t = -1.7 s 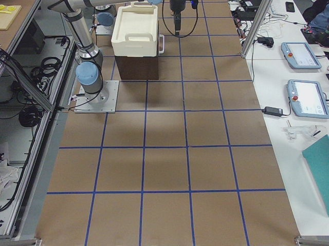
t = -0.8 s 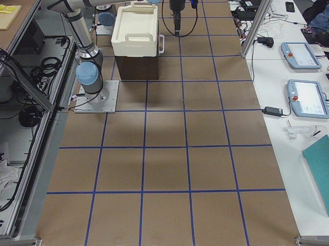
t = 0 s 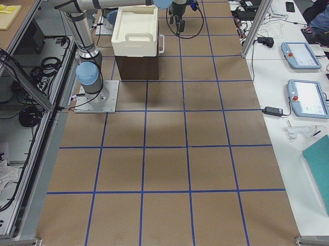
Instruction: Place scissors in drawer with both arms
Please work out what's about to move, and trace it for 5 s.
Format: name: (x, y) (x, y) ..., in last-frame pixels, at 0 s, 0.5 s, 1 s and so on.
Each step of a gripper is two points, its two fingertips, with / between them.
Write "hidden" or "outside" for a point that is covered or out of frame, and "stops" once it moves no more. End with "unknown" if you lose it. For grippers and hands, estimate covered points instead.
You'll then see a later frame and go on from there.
wooden drawer with white handle: (146, 46) (146, 46) (146, 46) (146, 46) (146, 46) (146, 46) (147, 46) (149, 46) (156, 46) (162, 46) (165, 46)
robot's left gripper: outside outside (181, 0)/outside (183, 5)/(174, 4) (181, 8)/(172, 7) (180, 9)/(171, 8) (180, 9)/(171, 8) (180, 8)/(171, 7) (180, 9)/(171, 8) stops
robot's right gripper: (172, 25)/(177, 36) (174, 28)/(186, 35) (174, 36)/(188, 39) (167, 40)/(179, 43) (163, 41)/(175, 44) (161, 43)/(173, 47) (161, 45)/(172, 48) (165, 47)/(173, 49) (171, 47)/(180, 48) (178, 47)/(187, 48) (182, 46)/(191, 47)

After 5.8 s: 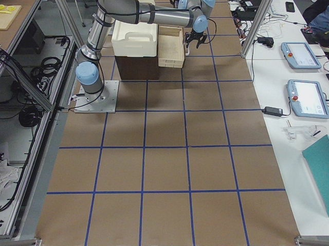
orange-handled scissors: hidden hidden hidden hidden hidden hidden hidden hidden (179, 26) (177, 31) (176, 38)
robot's left gripper: (179, 9)/(175, 9) (180, 7)/(177, 6) (182, 0)/(178, 0) outside outside (185, 0)/(181, 0) (183, 8)/(178, 8) (181, 15)/(177, 16) (179, 25)/(175, 26) (178, 32)/(173, 33) (177, 39)/(172, 39)
robot's right gripper: (187, 47)/(196, 48) (189, 47)/(198, 48) (189, 46)/(199, 46) (190, 37)/(202, 37) (182, 24)/(197, 24) (169, 17)/(183, 19) (170, 13)/(178, 20) (171, 12)/(174, 21) (175, 14)/(176, 24) (174, 17)/(174, 27) (174, 18)/(173, 28)

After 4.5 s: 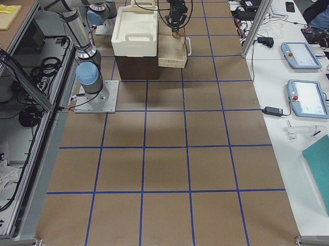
orange-handled scissors: (177, 32) (176, 38) (175, 44) (174, 49) stops
robot's left gripper: (178, 33)/(173, 33) (177, 39)/(172, 40) (176, 43)/(171, 44) (177, 43)/(169, 44) (181, 37)/(168, 39) (186, 23)/(173, 27) (187, 8)/(176, 12) outside outside outside outside

